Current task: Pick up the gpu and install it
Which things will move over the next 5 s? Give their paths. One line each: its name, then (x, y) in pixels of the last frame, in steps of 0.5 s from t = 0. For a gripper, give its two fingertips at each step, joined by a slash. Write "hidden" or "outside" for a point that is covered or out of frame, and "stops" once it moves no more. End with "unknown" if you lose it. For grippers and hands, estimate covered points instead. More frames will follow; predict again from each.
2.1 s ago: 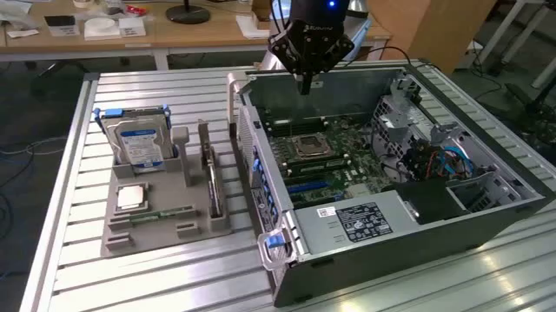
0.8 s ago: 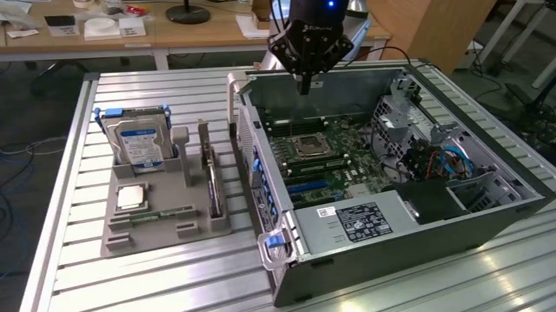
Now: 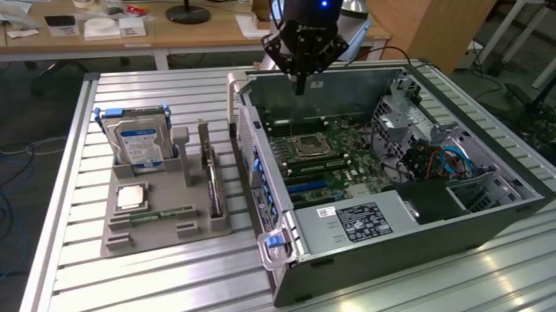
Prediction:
gripper: (297, 91)/(297, 91) (293, 92)/(292, 92) (288, 92)/(288, 92) (283, 92)/(283, 92) (277, 92)/(276, 92) (269, 93)/(268, 93) (259, 94)/(259, 94) (251, 94)/(251, 94) (244, 94)/(243, 94) (236, 94)/(236, 94) (226, 95)/(226, 95)

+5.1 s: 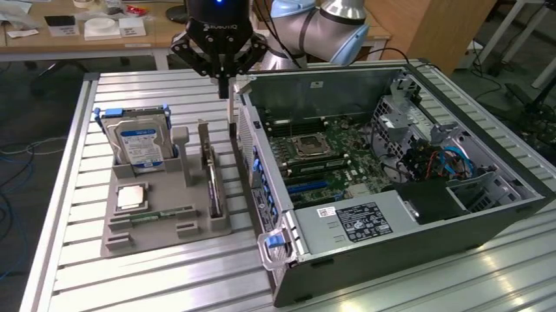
gripper: (224, 95)/(224, 95) (215, 96)/(214, 96) (212, 96)/(212, 96) (208, 98)/(208, 98) (207, 102)/(207, 102) (206, 108)/(206, 108) (206, 115)/(205, 115) (206, 119)/(205, 119) stops

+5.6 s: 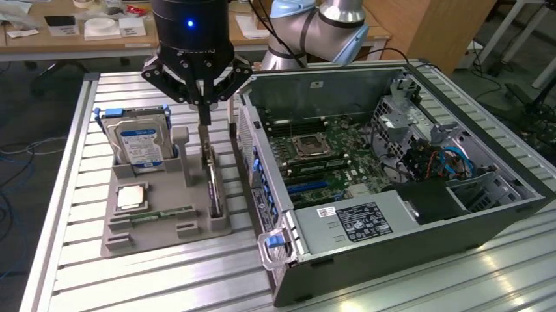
gripper: (206, 121)/(206, 121) (206, 121)/(205, 122) (214, 121)/(198, 122) (217, 121)/(194, 122) (217, 122)/(194, 122) (218, 126)/(195, 127) (218, 131)/(195, 132) stops

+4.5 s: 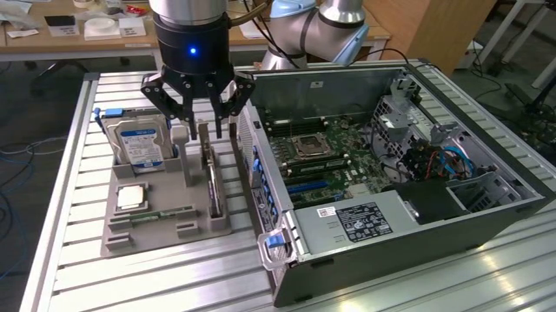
gripper: (218, 134)/(196, 135) (218, 134)/(196, 135) (218, 134)/(196, 135) (218, 136)/(196, 137) (218, 137)/(196, 138) (218, 139)/(196, 140) (219, 143)/(197, 144) (219, 143)/(197, 144) (219, 146)/(197, 147) stops

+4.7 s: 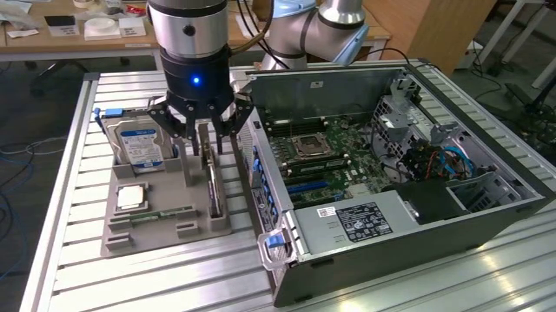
gripper: (219, 150)/(198, 151) (219, 151)/(198, 152) (219, 150)/(198, 152) (219, 152)/(198, 154) (219, 155)/(199, 156) (219, 155)/(199, 156) (219, 158)/(199, 159) (219, 161)/(200, 162) (219, 162)/(200, 163) (219, 163)/(200, 165) (220, 167)/(200, 168)

